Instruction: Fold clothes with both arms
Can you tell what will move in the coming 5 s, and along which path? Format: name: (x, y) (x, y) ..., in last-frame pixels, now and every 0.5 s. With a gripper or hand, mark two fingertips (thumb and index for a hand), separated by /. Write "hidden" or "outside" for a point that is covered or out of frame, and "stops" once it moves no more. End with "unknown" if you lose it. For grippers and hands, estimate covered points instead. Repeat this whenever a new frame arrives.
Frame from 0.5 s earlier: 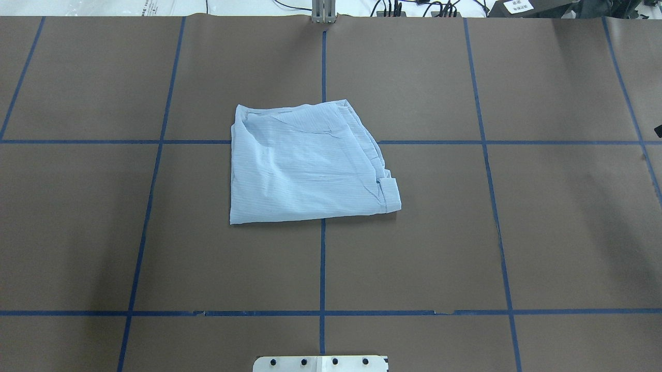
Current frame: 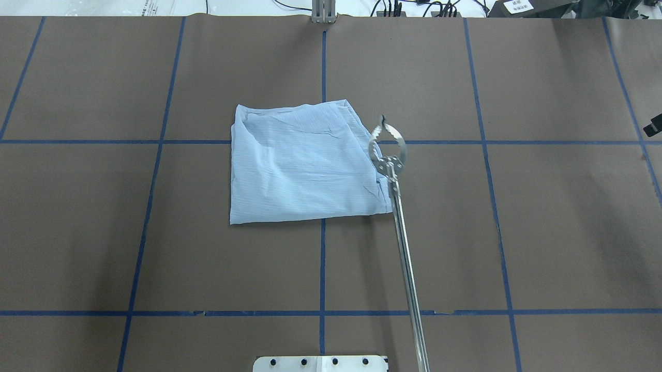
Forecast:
light blue shirt: (306, 164) (262, 209) (222, 249) (212, 251) (183, 269) (171, 297) (171, 297) (168, 295) (157, 288) (145, 281) (140, 277)
metal grabber tool: (400, 225) (340, 256) (294, 281) (359, 267) (403, 267) (403, 267) (402, 267) (394, 270) (364, 278) (334, 287) (310, 298)
human hand: outside outside (131, 340)/(119, 330) (150, 284)/(126, 272) (117, 306)/(93, 280) outside outside outside outside (198, 305)/(213, 290) outside
robot's right gripper: (649, 132)/outside (640, 128)/outside (634, 126)/outside (628, 124)/(661, 108) stops

